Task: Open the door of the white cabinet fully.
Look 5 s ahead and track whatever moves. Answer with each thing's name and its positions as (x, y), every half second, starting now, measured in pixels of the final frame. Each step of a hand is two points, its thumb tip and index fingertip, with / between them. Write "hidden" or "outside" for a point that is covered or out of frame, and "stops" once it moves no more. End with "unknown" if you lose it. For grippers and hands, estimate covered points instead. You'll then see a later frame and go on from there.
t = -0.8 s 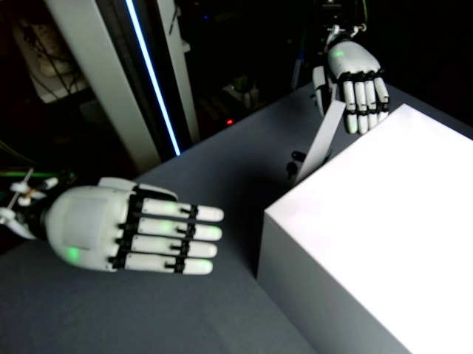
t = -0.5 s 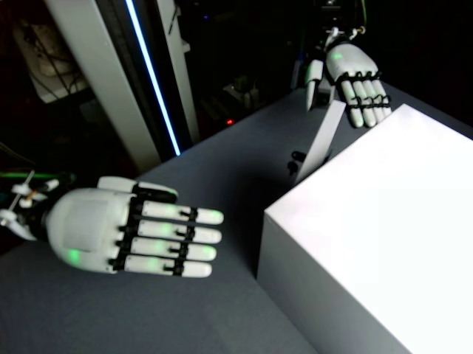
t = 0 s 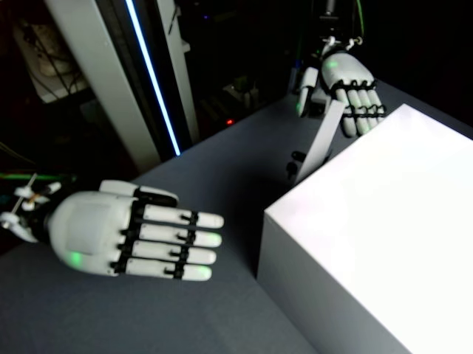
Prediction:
white cabinet door: (307, 181) (306, 181) (303, 180) (296, 178) (276, 177) (261, 177) (253, 180) (239, 186) (227, 192) (217, 198) (214, 200)
left robot hand: (178, 200)/(223, 222) (179, 200)/(224, 222) (179, 201)/(225, 222) (179, 202)/(224, 224) (179, 203)/(224, 225) (179, 203)/(224, 226) (179, 203)/(225, 226) (179, 205)/(224, 228) (179, 207)/(223, 230) (179, 209)/(223, 233) (179, 212)/(220, 237)
right robot hand: (300, 117)/(351, 136) (296, 117)/(344, 136) (292, 117)/(337, 136) (286, 120)/(323, 140) (272, 124)/(297, 148) (259, 127)/(276, 154) (247, 131)/(260, 157) (235, 138)/(242, 157) (223, 140)/(223, 158) (220, 139)/(219, 157) (257, 123)/(274, 148)

